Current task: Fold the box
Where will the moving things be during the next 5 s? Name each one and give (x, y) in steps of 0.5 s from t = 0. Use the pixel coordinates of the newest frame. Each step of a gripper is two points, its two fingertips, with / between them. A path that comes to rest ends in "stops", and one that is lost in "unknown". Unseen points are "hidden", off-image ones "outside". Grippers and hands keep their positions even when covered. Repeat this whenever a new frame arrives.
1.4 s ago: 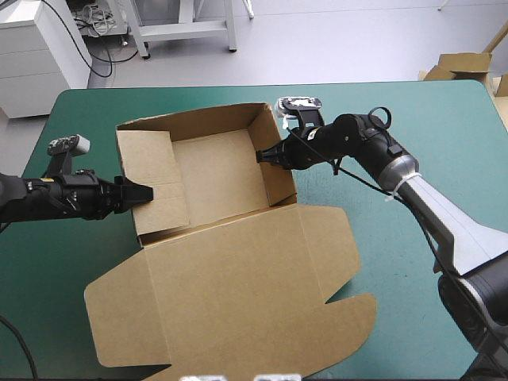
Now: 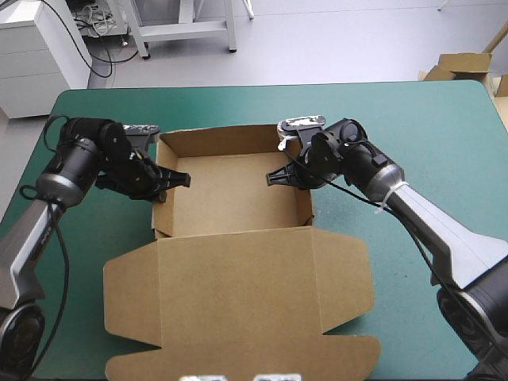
brown cardboard box: (238, 262) (262, 267) (264, 272) (266, 273) (266, 273) (266, 273) (266, 273) (286, 266) (353, 241) (418, 225) (436, 222)
left gripper: (165, 196)/(160, 198) (196, 192)/(191, 194) (203, 197)/(195, 198) (221, 195)/(193, 192) (209, 166)/(194, 167) (177, 219)/(171, 237) (145, 273)/(148, 306) (125, 312)/(134, 355) (130, 316)/(140, 357) stops
right gripper: (301, 187)/(307, 186) (330, 192)/(337, 191) (327, 198)/(335, 197) (316, 194)/(339, 190) (315, 170)/(335, 168) (317, 182)/(336, 179) (318, 195)/(337, 191) (343, 196)/(360, 192) (420, 171)/(429, 170) (491, 174)/(493, 174) (506, 181)/(506, 183)

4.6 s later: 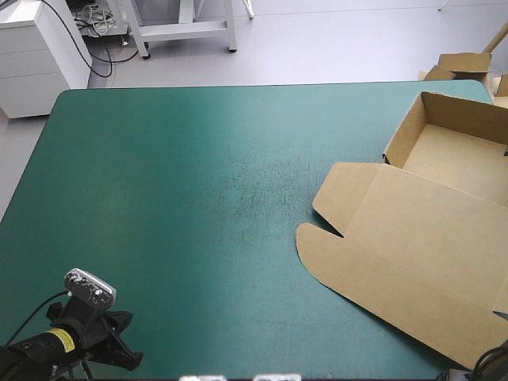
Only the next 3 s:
left gripper: (131, 317)/(141, 358) (131, 317)/(141, 358) (131, 317)/(141, 358) (131, 317)/(141, 358) (136, 318)/(144, 359) (146, 322)/(150, 362) (151, 323)/(153, 363)
right gripper: (506, 177)/(506, 178) (506, 182)/(506, 184) (506, 179)/(506, 184) (506, 175)/(506, 184) (457, 256)/(482, 256) (436, 314)/(465, 309) (437, 328)/(466, 323)

